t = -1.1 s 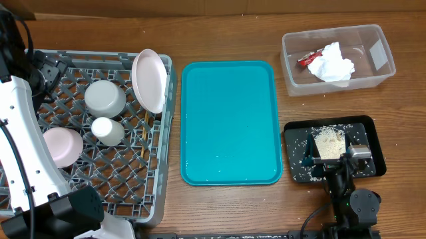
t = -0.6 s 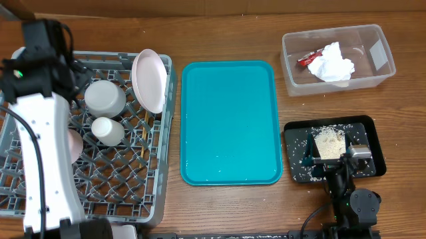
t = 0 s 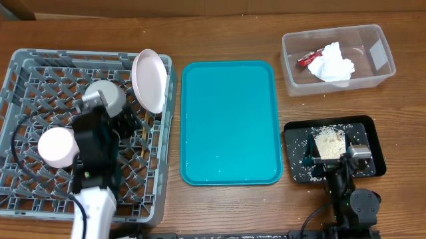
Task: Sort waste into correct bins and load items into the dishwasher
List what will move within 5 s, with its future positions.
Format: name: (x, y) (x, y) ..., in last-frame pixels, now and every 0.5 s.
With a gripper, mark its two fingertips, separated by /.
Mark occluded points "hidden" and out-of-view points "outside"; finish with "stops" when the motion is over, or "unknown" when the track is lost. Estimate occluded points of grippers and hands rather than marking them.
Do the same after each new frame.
robot's left gripper: (96, 116)/(128, 104) (113, 132)/(146, 126) (118, 137)/(152, 134) (119, 142)/(154, 142) stops

